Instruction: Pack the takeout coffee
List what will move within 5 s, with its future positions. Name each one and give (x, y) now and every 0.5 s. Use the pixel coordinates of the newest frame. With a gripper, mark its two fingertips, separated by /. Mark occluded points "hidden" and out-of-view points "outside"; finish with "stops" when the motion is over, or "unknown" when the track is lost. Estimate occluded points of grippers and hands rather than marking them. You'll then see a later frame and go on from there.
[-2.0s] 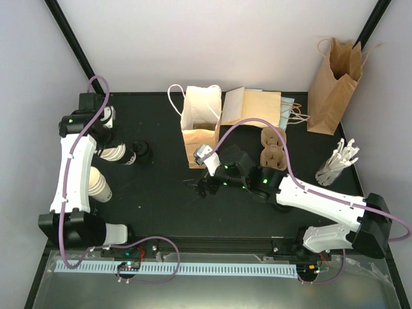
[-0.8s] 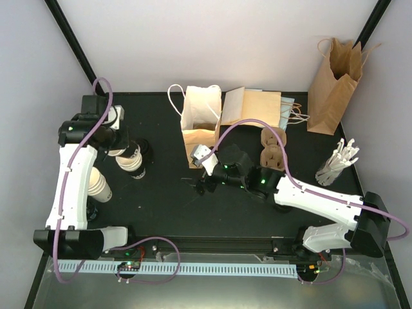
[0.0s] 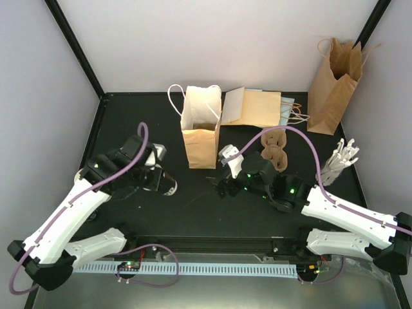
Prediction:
black paper coffee cup: (162, 182) hidden hidden hidden (200, 190) stops
black plastic lid: (282, 200) (282, 200) (282, 200) (282, 200) (282, 200) (282, 200) (282, 200) (281, 199) (280, 198) (280, 192) (262, 187)
left gripper: (159, 192)/(167, 174) (193, 198)/(201, 182) (214, 201)/(223, 185) (219, 201)/(227, 186) (211, 201)/(218, 187) (193, 198)/(198, 183) (187, 198)/(192, 185) (185, 197)/(191, 185) stops
right gripper: (210, 183)/(206, 178) (225, 183)/(223, 175) (237, 186)/(235, 174) (245, 190)/(245, 174) (252, 191)/(253, 174) (256, 190)/(259, 172) (273, 201)/(271, 185) (278, 205)/(274, 188) (278, 204)/(274, 187) (276, 196)/(274, 180) (259, 192)/(257, 176)

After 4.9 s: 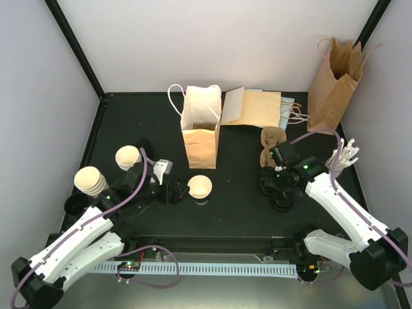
black plastic lid: (269, 187) (219, 185) (207, 184) (202, 184) (200, 184) stops
left gripper: (184, 198)/(190, 187) (181, 193)/(182, 183) (177, 190)/(179, 182) (178, 190)/(179, 183) (179, 190)/(181, 184) (181, 190)/(181, 185) (182, 191)/(183, 186) (185, 192)/(185, 187) (184, 191)/(184, 186) stops
right gripper: (266, 192)/(264, 176) (214, 190)/(212, 174) (202, 190)/(198, 175) (197, 190)/(193, 176) (195, 190)/(190, 176) (193, 192)/(187, 177) (192, 193)/(185, 178) stops

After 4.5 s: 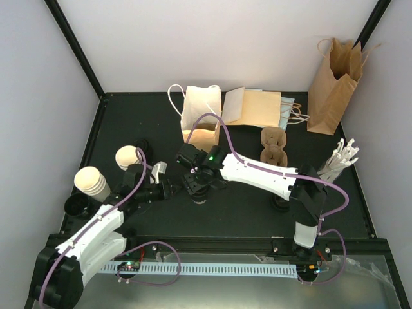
left gripper: (182, 190)/(182, 185) (182, 189)/(182, 184) (182, 188)/(183, 182) (183, 187)/(183, 182) (183, 187)/(183, 182) (183, 187)/(183, 182) (184, 188)/(184, 183) (187, 187)/(187, 182) (189, 187)/(189, 182) (191, 187)/(191, 182) (187, 187)/(187, 182)

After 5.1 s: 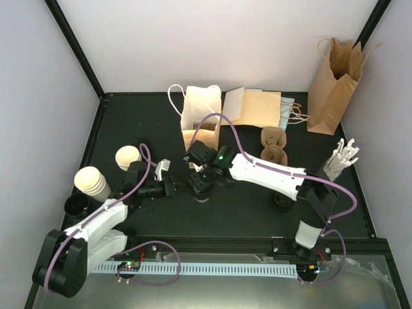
black paper coffee cup: (202, 188) (204, 190) (206, 193) (210, 195) stops
black plastic lid: (201, 185) (204, 187) (206, 190) (210, 192) stops
left gripper: (186, 187)/(186, 183) (184, 185)/(184, 181) (183, 183)/(182, 179) (182, 183)/(182, 180) (182, 184)/(182, 180) (190, 190)/(192, 184) (202, 198)/(209, 188) (207, 203)/(220, 190) (208, 206)/(221, 193) stops
right gripper: (196, 192)/(188, 178) (198, 195)/(191, 180) (201, 197)/(193, 182) (205, 199)/(197, 185) (204, 200)/(195, 186) (212, 192)/(206, 179) (227, 181)/(225, 172) (229, 184)/(227, 178) (228, 187)/(226, 181) (225, 187)/(223, 182) (221, 189)/(220, 183)

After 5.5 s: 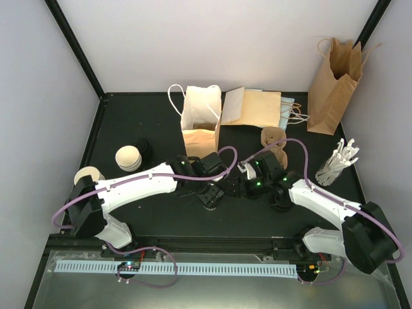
right gripper: (219, 191)/(218, 185) (219, 192)/(217, 187) (218, 192)/(216, 186) (219, 191)/(217, 185) (218, 188)/(216, 182) (216, 187)/(214, 181) (216, 186)/(214, 180) (223, 191)/(221, 186) (222, 200)/(221, 195) stops

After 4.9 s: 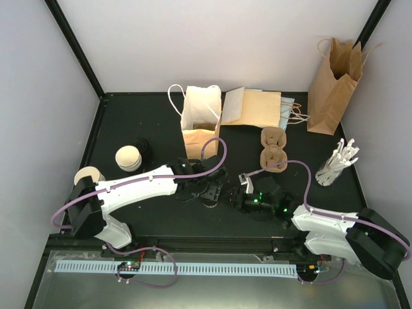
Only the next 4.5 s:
left gripper: (213, 201)/(219, 185) (213, 201)/(219, 185) (213, 201)/(220, 185) (214, 202)/(221, 185) (219, 202)/(226, 184) (210, 197)/(217, 177) (180, 195)/(183, 174) (174, 195)/(176, 174) stops
right gripper: (223, 201)/(223, 196) (219, 201)/(219, 196) (222, 201)/(222, 195) (232, 198)/(231, 191) (234, 199)/(234, 191) (233, 195)/(232, 186) (218, 199)/(213, 183) (202, 201)/(195, 184) (198, 203)/(190, 187) (199, 204)/(191, 187)

